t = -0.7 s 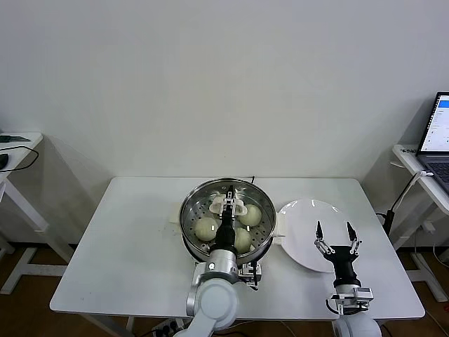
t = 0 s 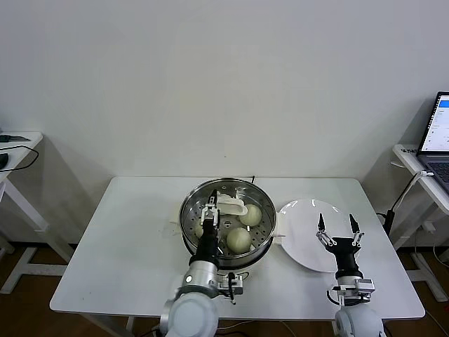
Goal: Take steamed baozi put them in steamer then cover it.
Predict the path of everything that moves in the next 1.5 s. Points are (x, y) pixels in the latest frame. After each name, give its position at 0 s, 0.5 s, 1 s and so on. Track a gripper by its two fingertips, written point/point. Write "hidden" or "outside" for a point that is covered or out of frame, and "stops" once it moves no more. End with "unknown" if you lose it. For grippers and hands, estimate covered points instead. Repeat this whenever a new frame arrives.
robot's left gripper: (217, 189)/(220, 209) (187, 189)/(200, 210) (148, 197)/(178, 210) (131, 208)/(163, 217)
robot's right gripper: (352, 216)/(322, 215) (352, 217)/(322, 216) (351, 226)/(322, 224) (349, 230)/(320, 228)

